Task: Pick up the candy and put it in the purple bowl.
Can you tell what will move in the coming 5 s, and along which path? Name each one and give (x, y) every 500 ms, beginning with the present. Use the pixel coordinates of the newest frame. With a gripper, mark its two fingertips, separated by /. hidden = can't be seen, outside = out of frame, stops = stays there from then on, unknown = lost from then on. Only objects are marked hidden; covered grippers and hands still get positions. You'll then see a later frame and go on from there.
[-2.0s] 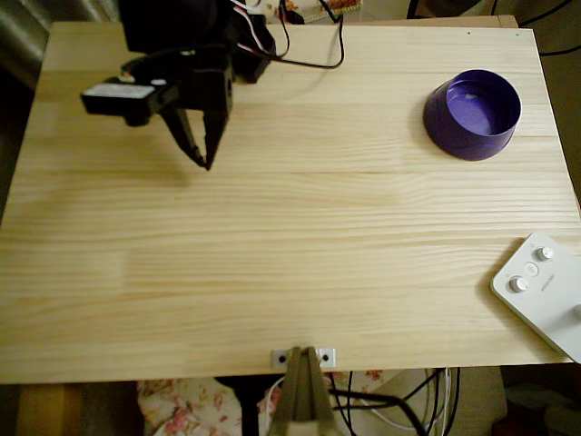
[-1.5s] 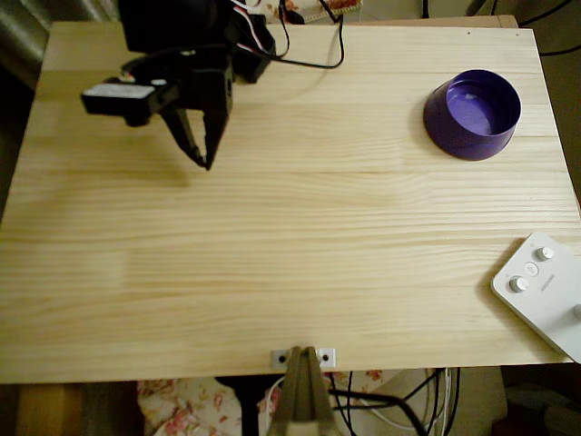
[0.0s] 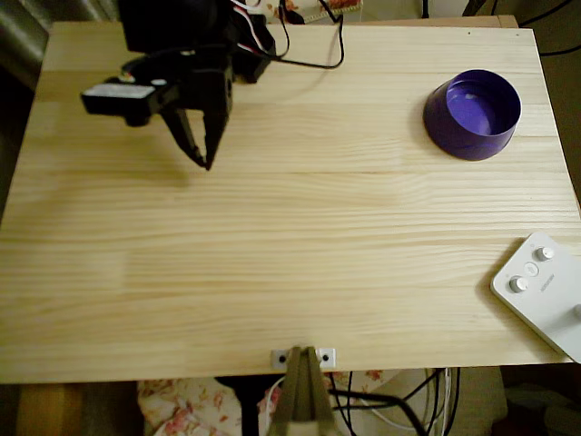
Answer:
wrapped candy: hidden hidden (385, 85) (343, 141) (333, 154) stops
gripper: (207, 169)/(207, 169) (207, 169)/(207, 169) (207, 169)/(207, 169) (207, 169)/(207, 169) (207, 169)/(207, 169) (209, 169)/(209, 169) (220, 169)/(220, 169) (222, 139)/(222, 139) (283, 95)/(283, 95) (319, 82)/(319, 82) (309, 96)/(309, 96)

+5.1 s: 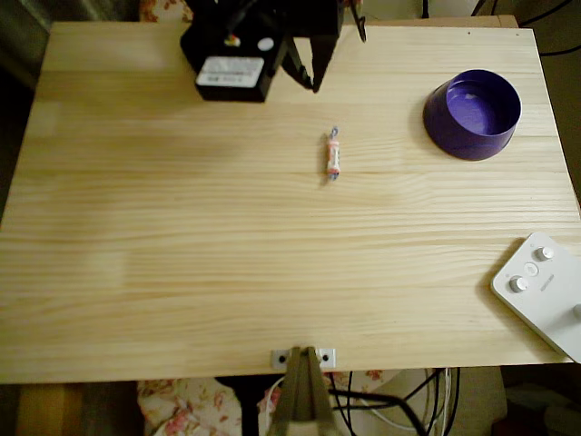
wrapped candy: (333, 154) (333, 154) (333, 154) hidden hidden hidden hidden hidden (428, 43) (497, 55) (500, 80)
gripper: (312, 91)/(312, 91) (342, 103)/(341, 103) (338, 135)/(318, 131) (360, 146)/(330, 143) (359, 154)/(330, 151) (349, 155)/(320, 150) (345, 156)/(332, 155) (343, 150)/(335, 150) (400, 69)/(391, 76) (495, 57)/(488, 66) (527, 49)/(522, 58)

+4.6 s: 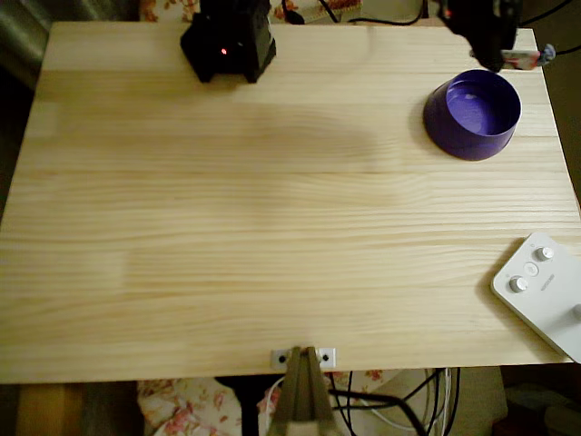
wrapped candy: (515, 58) (496, 85) (478, 112) (474, 117) stops
gripper: (505, 60)/(499, 69) (527, 53)/(521, 62) (523, 53)/(510, 76) (513, 59)/(513, 59) (463, 112)/(463, 112) (303, 167)/(303, 167) (242, 171)/(241, 172) (237, 166)/(236, 166) (226, 163)/(225, 163) stops

